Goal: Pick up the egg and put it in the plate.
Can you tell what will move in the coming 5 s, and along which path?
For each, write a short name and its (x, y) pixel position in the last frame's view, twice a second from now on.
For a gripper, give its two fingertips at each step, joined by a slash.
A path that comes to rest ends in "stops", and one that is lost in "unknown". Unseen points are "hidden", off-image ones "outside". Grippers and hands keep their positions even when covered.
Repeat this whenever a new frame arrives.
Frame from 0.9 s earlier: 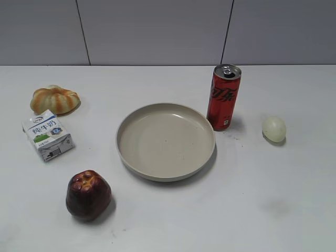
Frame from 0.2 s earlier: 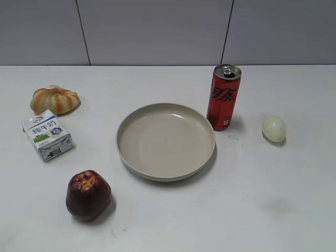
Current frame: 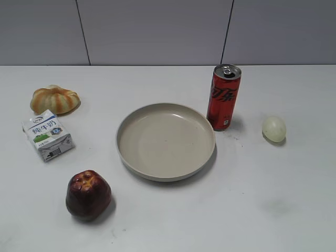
pale egg: (274, 129) (274, 129) (274, 129) (274, 129) (274, 129) (276, 130) (256, 130) (203, 127) (175, 130) (161, 141) (143, 143)
robot's right gripper: outside outside (318, 89)/outside (262, 100)/(288, 101) (260, 121)/(285, 121) (262, 131)/(281, 131) (242, 117)/(262, 115) (167, 114)/(187, 108) (163, 132)/(190, 123) (177, 88)/(205, 82) (280, 45)/(309, 45)

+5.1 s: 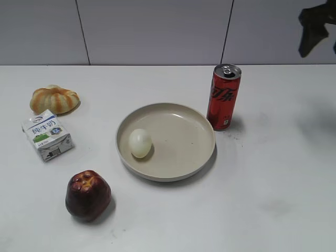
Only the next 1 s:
pale egg: (140, 143) (141, 143) (153, 145)
robot's right gripper: (296, 47)/(325, 48) outside outside

